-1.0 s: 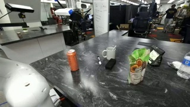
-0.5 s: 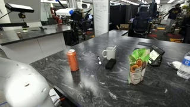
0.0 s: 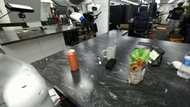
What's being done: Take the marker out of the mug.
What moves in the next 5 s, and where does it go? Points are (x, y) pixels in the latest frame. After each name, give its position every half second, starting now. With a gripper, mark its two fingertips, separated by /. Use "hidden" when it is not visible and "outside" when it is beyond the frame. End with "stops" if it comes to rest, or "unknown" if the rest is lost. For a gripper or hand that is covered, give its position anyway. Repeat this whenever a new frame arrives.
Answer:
grey marker with black cap: (112, 51) (112, 51) (112, 51) (112, 51) (112, 51) (112, 52) (112, 51) (107, 40) (96, 38) (92, 47) (87, 56)
gripper: (95, 37)/(90, 33) (104, 42)/(99, 39) (106, 44)/(102, 41) (109, 45)/(107, 44) (113, 49)/(112, 47) (114, 51)/(113, 50) (114, 49)/(113, 48) (109, 36)/(109, 35) (98, 37)/(98, 36) (93, 48)/(92, 47) (88, 54)/(87, 53)

